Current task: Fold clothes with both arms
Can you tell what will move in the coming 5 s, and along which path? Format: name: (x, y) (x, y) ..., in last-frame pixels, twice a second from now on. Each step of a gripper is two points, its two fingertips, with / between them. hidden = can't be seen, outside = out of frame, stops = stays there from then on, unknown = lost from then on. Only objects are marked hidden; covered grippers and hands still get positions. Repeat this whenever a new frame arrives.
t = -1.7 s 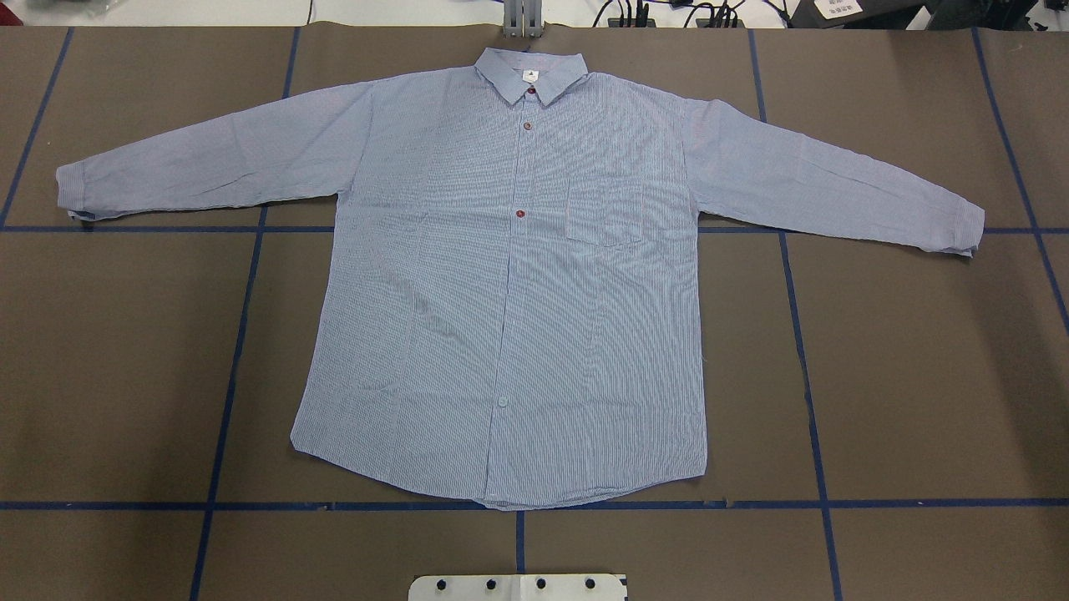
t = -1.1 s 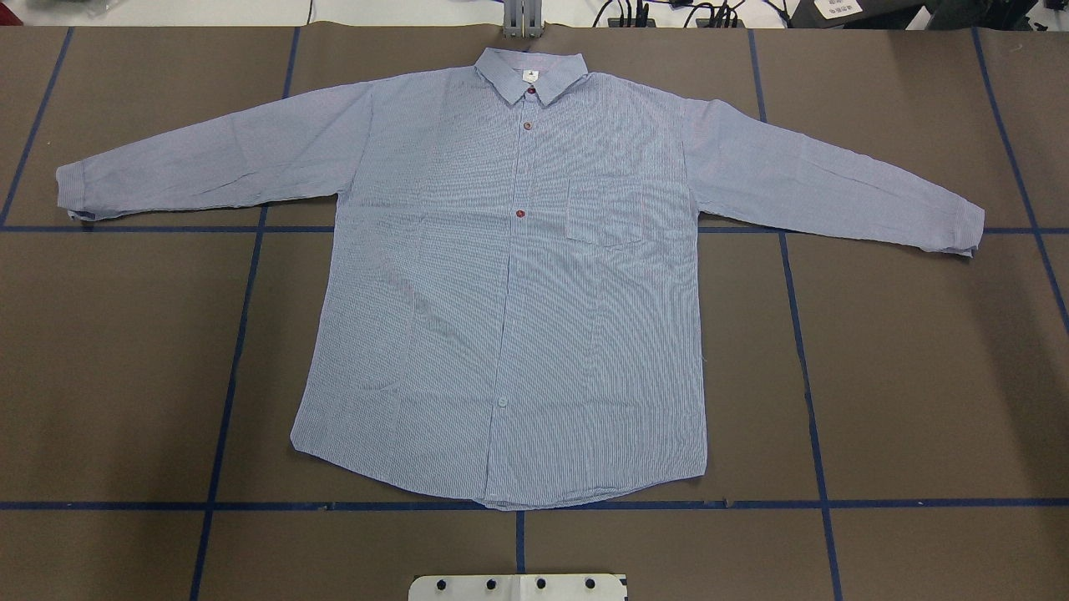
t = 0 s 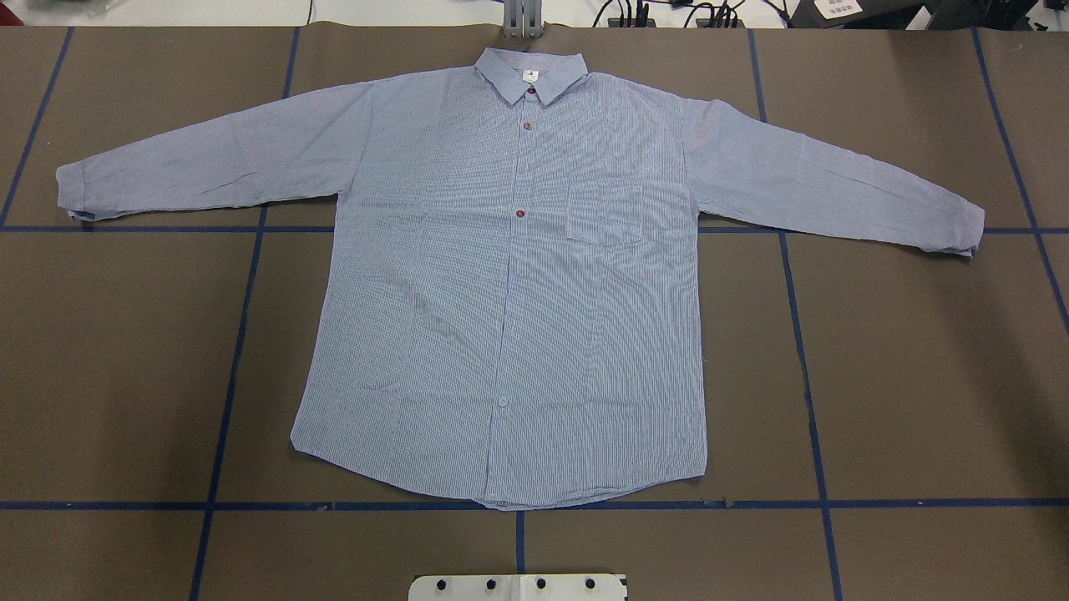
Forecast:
robot's right gripper: outside outside outside (1048, 186)/outside (984, 206)/(1039, 209) (968, 216)/(1018, 219) (961, 226)/(1009, 229) (954, 234)/(994, 236) (958, 235)/(982, 237) (968, 236)/(968, 236) (934, 196)/(935, 196)

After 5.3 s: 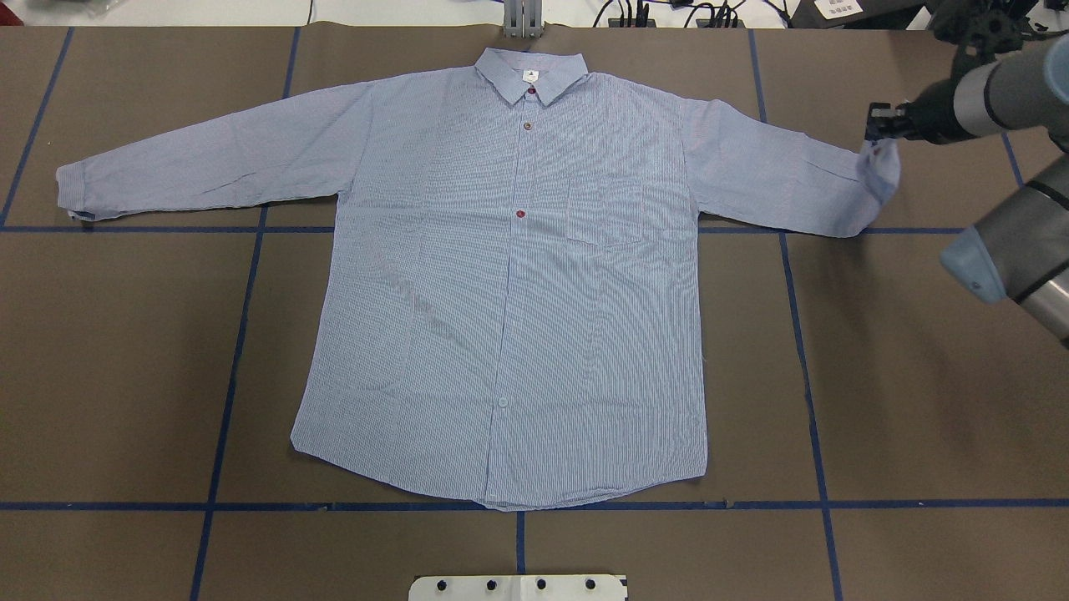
light blue striped shirt: (506, 267) (488, 269) (473, 272) stops
robot's left gripper: outside outside outside outside outside outside outside outside/(8, 156) (9, 177)/(52, 177) (47, 191)/(82, 186) (64, 201)/(97, 197)
robot's right gripper: (864, 132)/(865, 132) (687, 64)/(688, 64) (524, 80)/(524, 80) (447, 141)/(448, 141) (429, 143)/(463, 146) (493, 68)/(561, 74) (704, 42)/(776, 39) (903, 46)/(973, 33) (992, 59)/(1060, 43) stops

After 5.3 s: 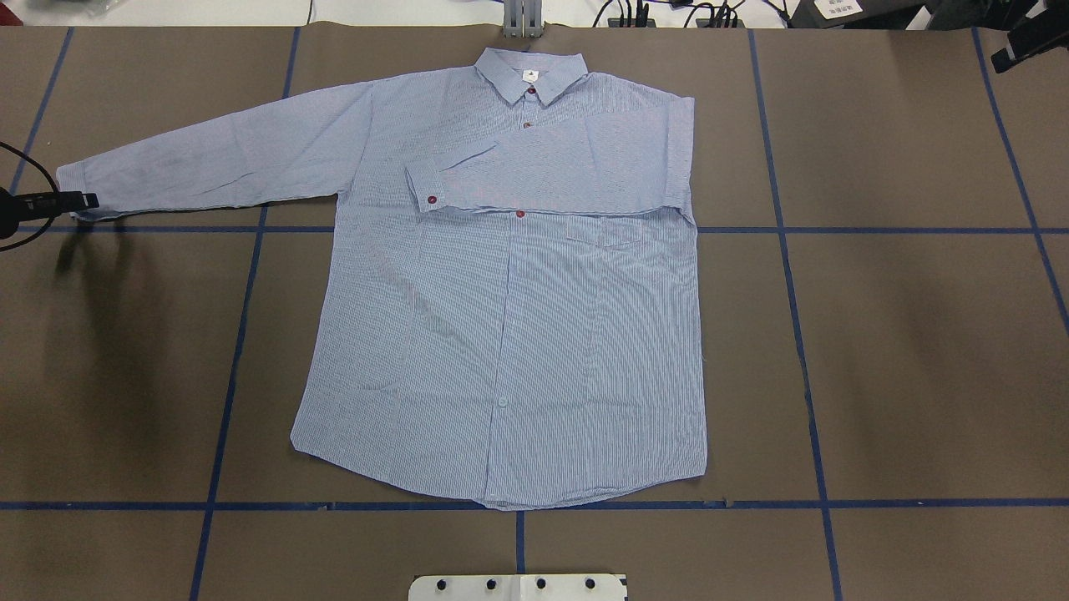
light blue striped shirt: (471, 272) (475, 272) (480, 272) (498, 277) (508, 283) stops
robot's left gripper: (71, 204)/(99, 201) (94, 193)/(96, 193) (159, 131)/(160, 131) (348, 95)/(350, 96) (495, 104)/(497, 104) (572, 162)/(581, 165) (569, 186)/(619, 203) (517, 188)/(571, 218) (389, 197)/(443, 232) (250, 287)/(309, 306) (251, 379)/(310, 390)
robot's right gripper: (999, 65)/(1066, 49) (999, 65)/(1066, 49) (1000, 66)/(1067, 50) (1001, 67)/outside (1002, 70)/outside (1003, 71)/outside (1000, 67)/(1067, 53) (897, 89)/(972, 88) (754, 203)/(829, 214) (701, 312)/(775, 323) (687, 337)/(761, 347)

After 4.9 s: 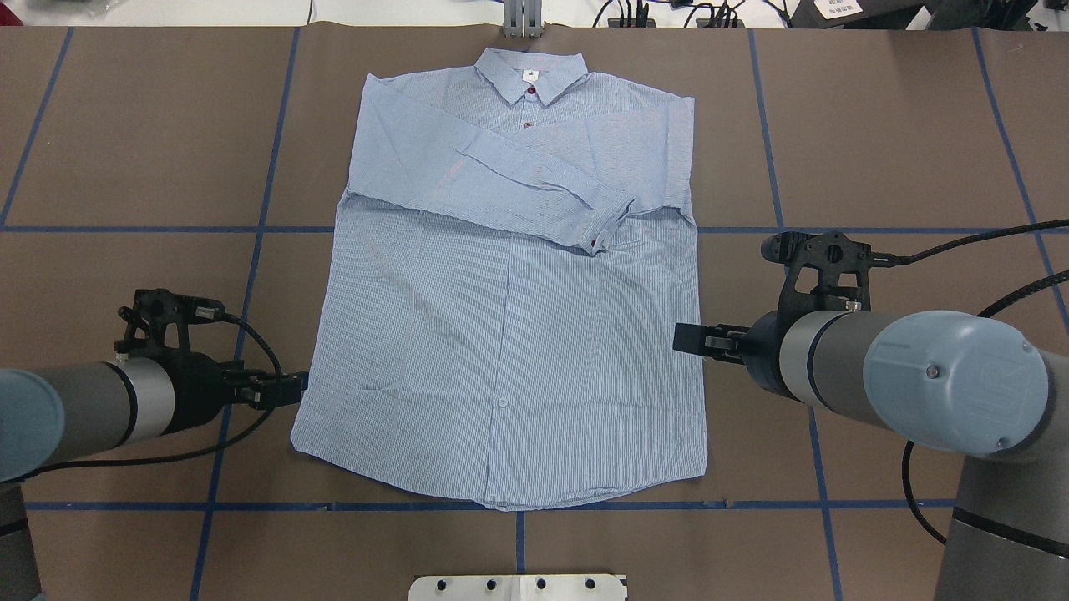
robot's left gripper: (246, 363)/(305, 375) (266, 397)/(322, 404) (286, 403)/(340, 410) (292, 416)/(342, 423) (297, 433)/(346, 440) (311, 435)/(336, 438) (330, 434)/(331, 434) (339, 432)/(340, 432) (343, 430)/(344, 430) stops
robot's right gripper: (687, 336)/(762, 346) (686, 338)/(761, 347) (686, 338)/(760, 348) (686, 338)/(760, 348) (687, 337)/(761, 347) (687, 340)/(762, 350) (695, 366)/(767, 376) (723, 402)/(790, 417) (712, 437)/(770, 456) (697, 448)/(736, 460) (686, 453)/(722, 464)

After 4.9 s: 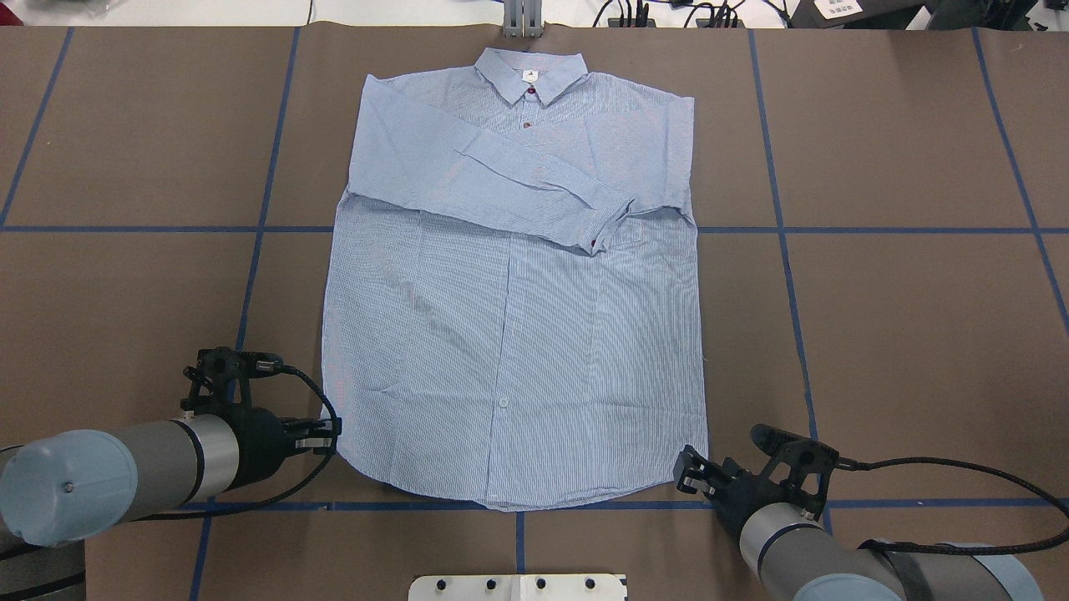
light blue striped shirt: (516, 285) (516, 285) (516, 285) (516, 285) (514, 307) (508, 345) (509, 302) (511, 271) (508, 257) stops
robot's left gripper: (340, 424)/(340, 424) (339, 421)/(340, 421) (339, 421)/(340, 421) (340, 421)/(341, 421) (336, 430)/(337, 430) (237, 442)/(238, 442) (300, 312)/(301, 312) (324, 201)/(325, 201) (337, 170)/(338, 170) (342, 171)/(343, 171) (341, 164)/(354, 167)
robot's right gripper: (686, 451)/(723, 462) (685, 457)/(716, 466) (684, 459)/(707, 465) (679, 455)/(680, 455) (706, 437)/(707, 438) (781, 435)/(783, 436) (745, 346)/(746, 347) (730, 232)/(732, 232) (702, 180)/(703, 180) (693, 182)/(694, 183) (673, 169)/(691, 174)

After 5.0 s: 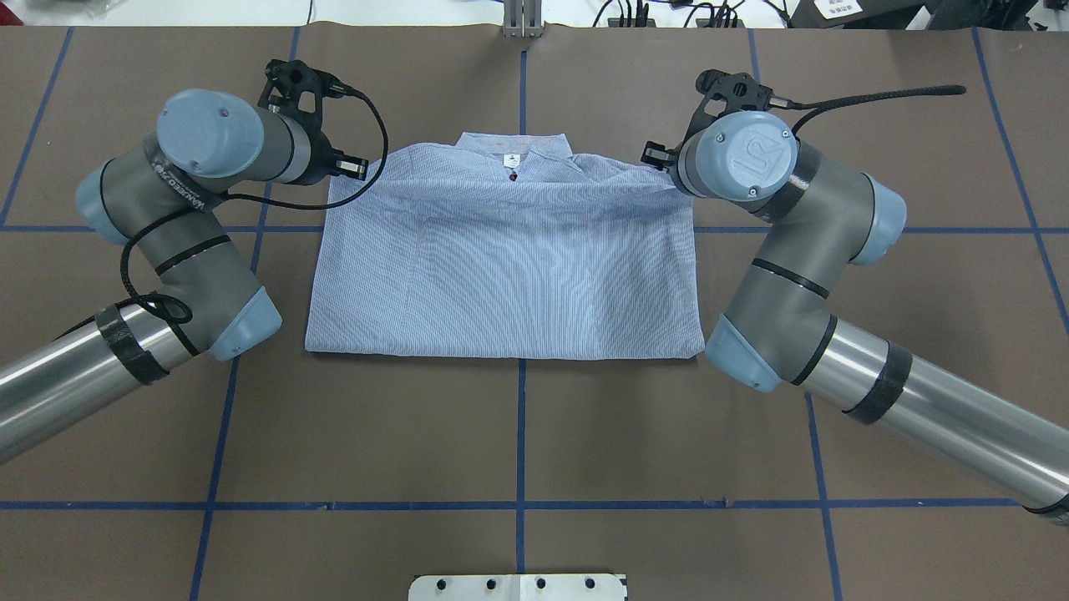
light blue striped shirt: (508, 254) (508, 255) (508, 255) (508, 255) (508, 255) (508, 255) (511, 255) (499, 245) (475, 221) (473, 201) (458, 194)
robot's left gripper: (341, 163)/(354, 167) (299, 162)/(353, 183) (282, 244)/(332, 262) (296, 308)/(345, 323) (309, 325)/(356, 338) (316, 328)/(355, 337) (335, 331)/(336, 331) (302, 262)/(303, 262) (308, 134)/(309, 134) (345, 65)/(346, 65) (302, 35)/(324, 43)
robot's right gripper: (672, 168)/(690, 174) (666, 141)/(721, 156) (673, 139)/(734, 154) (674, 138)/(735, 153) (674, 138)/(735, 153) (674, 138)/(735, 153) (673, 138)/(735, 153) (671, 138)/(733, 153) (670, 138)/(732, 153) (665, 138)/(727, 153) (650, 147)/(711, 165)

